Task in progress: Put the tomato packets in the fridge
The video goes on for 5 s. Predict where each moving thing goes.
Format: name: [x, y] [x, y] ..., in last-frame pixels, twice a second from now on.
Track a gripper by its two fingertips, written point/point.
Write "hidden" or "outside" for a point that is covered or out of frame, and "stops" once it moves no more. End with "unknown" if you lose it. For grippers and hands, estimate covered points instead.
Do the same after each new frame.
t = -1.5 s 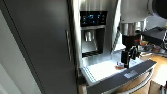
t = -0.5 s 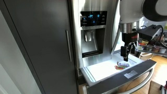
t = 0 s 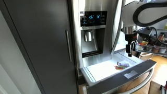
gripper: [134, 51]/[130, 56] [132, 51]/[130, 56] [132, 51]/[130, 56] [133, 51]/[132, 55] [136, 53]/[135, 57] [135, 52]/[135, 57] [138, 57]/[137, 61] [137, 61]/[136, 65] [132, 60]/[131, 64] [127, 63]/[127, 67] [124, 64]/[124, 68]

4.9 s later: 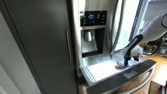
red tomato sauce packet: [121, 68] [120, 68] [120, 68] [120, 68] [120, 68] [120, 68] [120, 68] [121, 67] [123, 63] [123, 60] [122, 58]
gripper: [125, 64]/[125, 68] [122, 65]/[123, 68] [122, 67]/[123, 67] [122, 66]/[122, 66] [121, 64]/[122, 66] [120, 65]/[121, 68] [120, 67]/[120, 69] [120, 67]/[120, 67] [121, 62]/[121, 63] [121, 60]/[121, 60] [121, 58]/[121, 58]

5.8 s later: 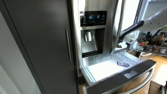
gripper: [114, 45]/[114, 46] [111, 45]/[111, 46] [111, 42]/[110, 45] [114, 40]/[112, 44] [118, 45]/[116, 48] [128, 53]/[127, 56] [129, 54]/[128, 58] [129, 58]/[129, 61] [129, 60]/[129, 64] [128, 62]/[128, 65] [124, 62]/[125, 66]

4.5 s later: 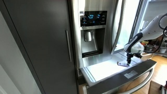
white and purple sauce packet: [123, 64] [123, 64] [123, 64] [123, 64] [122, 62] [121, 59] [120, 56] [121, 54] [121, 51] [122, 48] [119, 44]
gripper: [127, 62]/[128, 65] [124, 62]/[125, 66] [124, 63]/[124, 66] [123, 64]/[124, 65] [123, 64]/[123, 64] [120, 61]/[120, 61] [120, 55]/[120, 55] [120, 55]/[120, 55] [121, 52]/[121, 52] [123, 46]/[123, 46] [118, 43]/[118, 43]

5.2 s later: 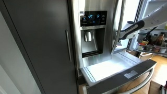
gripper: [116, 43]/[116, 43] [112, 42]/[112, 42] [111, 40]/[111, 42] [113, 33]/[112, 38] [119, 32]/[117, 36] [119, 36]/[116, 39] [119, 36]/[115, 39] [121, 32]/[116, 34] [128, 30]/[122, 33] [133, 27]/[127, 29] [143, 26]/[135, 28]

